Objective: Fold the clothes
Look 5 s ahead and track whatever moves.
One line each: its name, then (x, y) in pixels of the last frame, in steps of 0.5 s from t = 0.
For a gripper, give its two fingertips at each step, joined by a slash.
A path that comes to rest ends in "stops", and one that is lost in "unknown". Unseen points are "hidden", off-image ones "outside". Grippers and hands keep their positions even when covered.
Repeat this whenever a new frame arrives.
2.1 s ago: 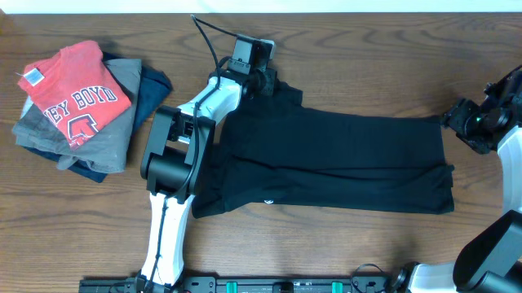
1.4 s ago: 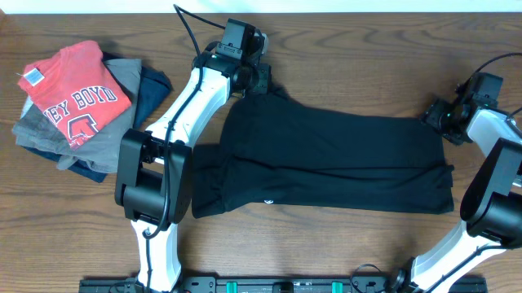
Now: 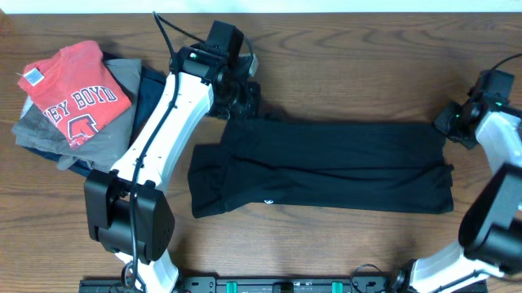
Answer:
black polo shirt: (318, 165) (315, 176) (314, 181) stops
robot's left gripper: (252, 114)/(253, 114) (245, 152)/(246, 152) (258, 178)/(259, 178) (260, 192)/(261, 193) (255, 163)/(256, 163) (245, 160)/(251, 161) (240, 162)/(256, 164) (233, 167)/(255, 170) (229, 171)/(253, 175) (226, 172)/(251, 176) (186, 159)/(226, 156)
robot's right gripper: (447, 127)/(447, 127) (459, 168)/(459, 168) (463, 173)/(463, 173) (463, 171)/(463, 171) (463, 170)/(463, 170) (462, 169)/(463, 169) (462, 158)/(465, 160) (439, 170)/(454, 179) (423, 171)/(436, 178) (433, 190)/(447, 200) (439, 170)/(467, 184)

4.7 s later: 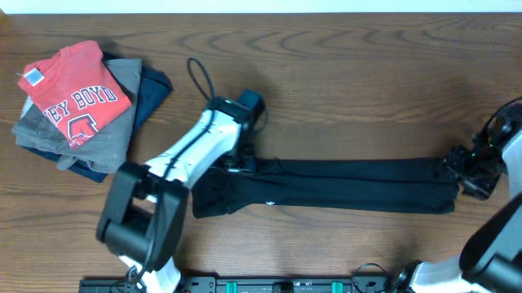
black polo shirt: (314, 183) (314, 183) (314, 183) (317, 183) (327, 182) (328, 181) (316, 182) stops
robot's left gripper: (215, 171)/(243, 174) (178, 159)/(220, 153) (177, 162)/(218, 156) (176, 164)/(217, 159) (176, 164)/(217, 159) (176, 164)/(217, 159) (176, 163)/(217, 158) (176, 165)/(217, 160) (204, 173)/(241, 167) (233, 181)/(263, 174) (237, 184)/(266, 178)
robot's right gripper: (437, 173)/(463, 191) (435, 174)/(462, 185) (428, 187)/(454, 196) (435, 187)/(438, 188) (464, 174)/(464, 174) (419, 161)/(420, 161) (371, 168)/(377, 167) (344, 177)/(371, 172) (364, 155)/(403, 158) (372, 153)/(413, 159) (373, 156)/(414, 162)

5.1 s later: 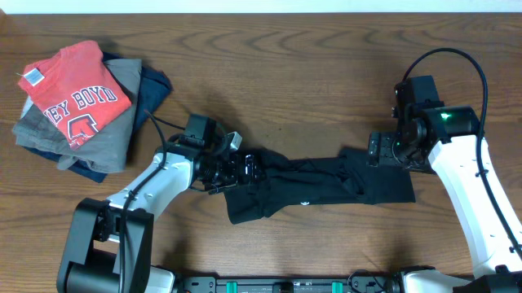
black polo shirt: (314, 182) (314, 182) (314, 181) (313, 181) (313, 181) (312, 182) (312, 182) (314, 182) (315, 181) (279, 176) (247, 164)
robot's left gripper: (239, 184)/(267, 179) (250, 183)/(277, 180) (253, 187)/(264, 185) (224, 173)/(247, 164) (214, 182)/(238, 171) (212, 185)/(240, 173) (224, 183)/(253, 177) (239, 179)/(270, 177) (260, 182)/(261, 182) (212, 169)/(213, 169) (205, 140)/(206, 139)
robot's right gripper: (373, 157)/(414, 163) (373, 157)/(414, 163) (362, 157)/(392, 159) (315, 160)/(315, 160) (275, 189)/(275, 189) (270, 186)/(272, 186) (267, 153)/(298, 143) (272, 153)/(305, 142) (311, 149)/(346, 144) (381, 144)/(425, 153) (397, 148)/(440, 158)

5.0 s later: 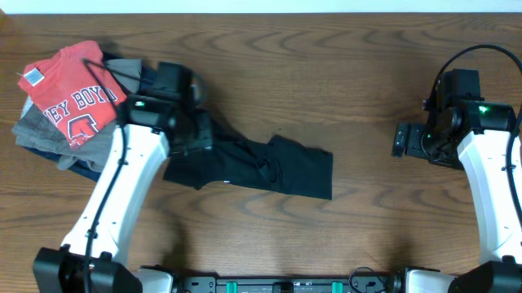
black polo shirt: (247, 164) (284, 169) (294, 169) (294, 167) (288, 161) (298, 163) (306, 165) (306, 164) (304, 165) (304, 161) (305, 157)
robot's left gripper: (205, 140)/(206, 139) (279, 150)/(280, 150) (292, 142)/(293, 142) (284, 135)/(285, 135) (277, 119)/(278, 119) (314, 153)/(315, 154) (300, 137)/(326, 150) (243, 87)/(273, 90) (259, 126)/(285, 128) (253, 138)/(281, 140) (237, 127)/(272, 123)
robot's right gripper: (397, 148)/(440, 158) (394, 154)/(437, 163) (382, 162)/(404, 164) (351, 179)/(354, 179) (335, 184)/(337, 184) (334, 183)/(335, 183) (354, 184)/(367, 187) (354, 136)/(363, 137) (323, 173)/(330, 174) (332, 177)/(341, 178) (360, 143)/(373, 146)

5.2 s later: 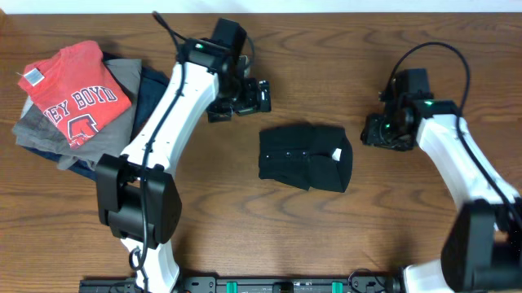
black polo shirt: (305, 157) (305, 157) (305, 157) (300, 153) (273, 134) (145, 49) (88, 64) stops
robot's left gripper: (232, 115)/(269, 109) (244, 125)/(273, 119) (262, 135)/(286, 131) (283, 143)/(290, 142) (252, 108)/(253, 108) (115, 37)/(116, 37) (23, 70)/(46, 52) (1, 83)/(28, 53) (121, 77)/(159, 62) (144, 151)/(186, 138) (135, 150)/(181, 140)
robot's right gripper: (363, 135)/(381, 139) (366, 140)/(388, 143) (366, 145)/(388, 148) (366, 145)/(388, 148) (367, 145)/(388, 149) (368, 147)/(390, 150) (369, 147)/(391, 151) (368, 147)/(391, 150) (351, 123)/(387, 130) (351, 143)/(388, 153) (370, 153)/(413, 160)

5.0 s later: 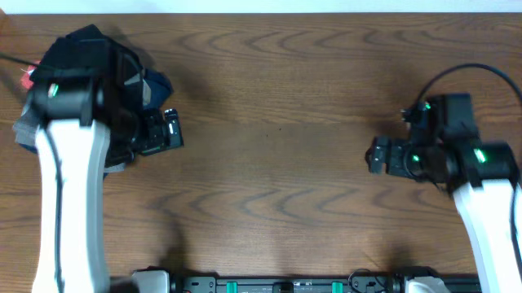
robot's left gripper: (135, 150)/(181, 140) (113, 172)/(165, 165) (118, 175)/(169, 168) (118, 176)/(168, 168) (118, 175)/(168, 168) (118, 175)/(168, 168) (118, 175)/(168, 168) (118, 175)/(168, 168) (113, 182)/(163, 172) (109, 178)/(156, 166) (136, 162)/(179, 159)
robot's right gripper: (370, 153)/(413, 160) (421, 169)/(476, 177) (412, 205)/(466, 213) (413, 203)/(467, 211) (417, 166)/(475, 167) (396, 153)/(448, 152) (381, 165)/(428, 161) stops

